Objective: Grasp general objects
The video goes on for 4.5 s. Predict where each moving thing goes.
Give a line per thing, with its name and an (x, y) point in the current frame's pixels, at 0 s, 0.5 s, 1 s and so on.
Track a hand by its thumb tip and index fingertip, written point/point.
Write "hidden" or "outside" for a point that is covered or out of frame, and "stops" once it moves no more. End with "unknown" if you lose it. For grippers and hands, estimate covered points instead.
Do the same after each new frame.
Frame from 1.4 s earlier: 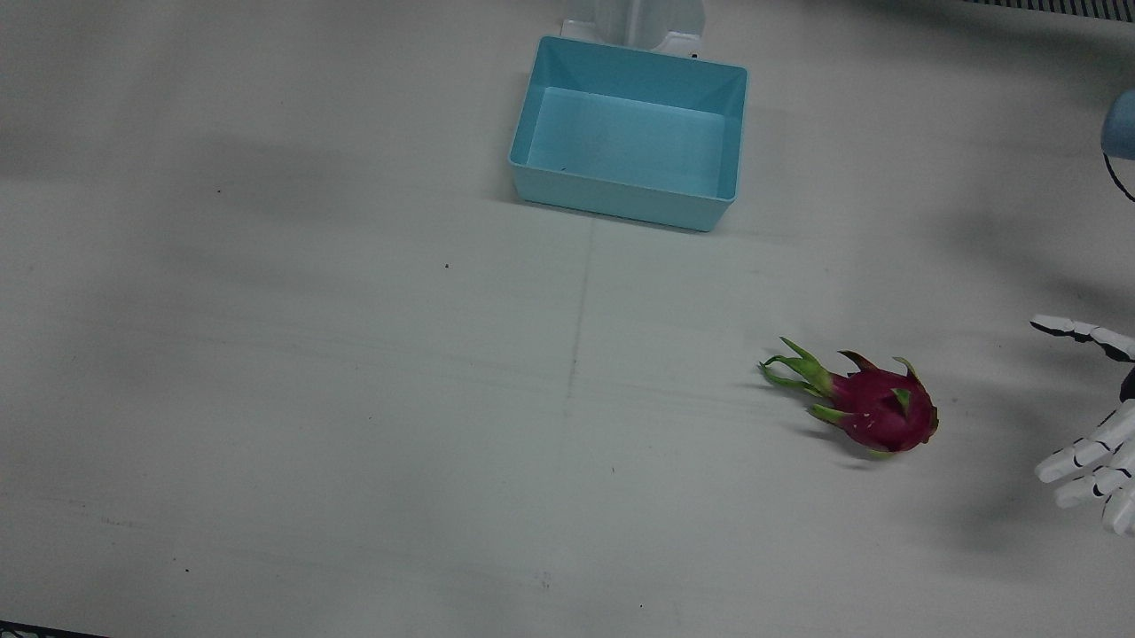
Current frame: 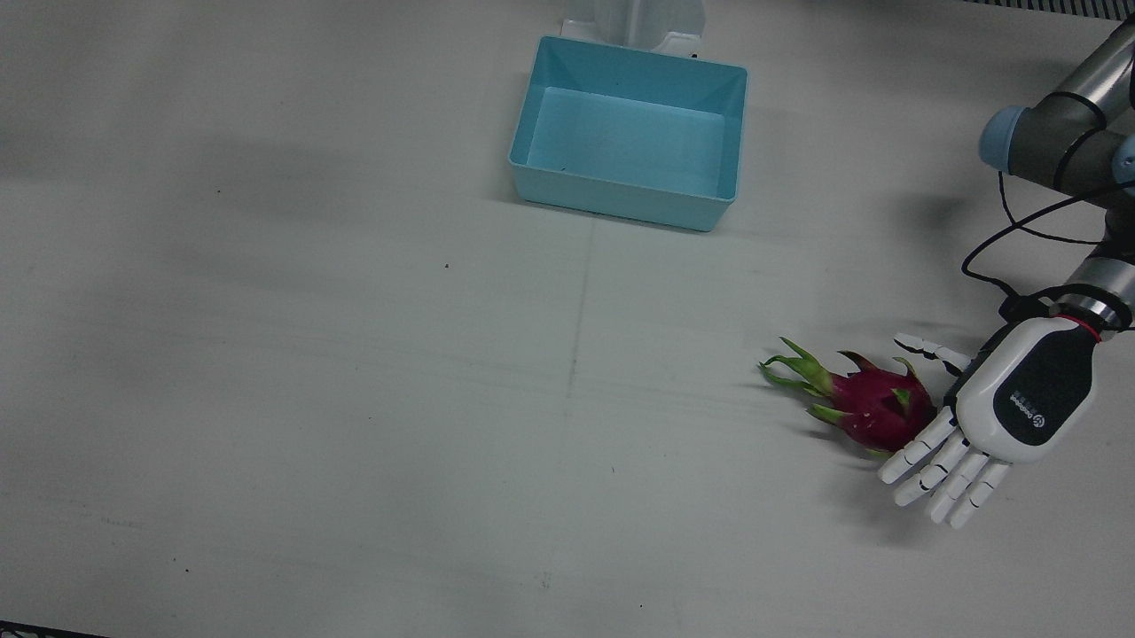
pink dragon fruit: (869, 402) (856, 405) (835, 374) (812, 334) (782, 282) (739, 207) (695, 132) (664, 97) (648, 109) (631, 120)
white robot hand: (897, 339)/(883, 477) (868, 344)/(845, 464) (853, 322)/(817, 428) (843, 292)/(792, 386) (820, 248)/(758, 332) (773, 177)/(707, 251) (727, 107)/(657, 170) (733, 80)/(644, 157) (798, 104)/(675, 220) (862, 127)/(706, 283)

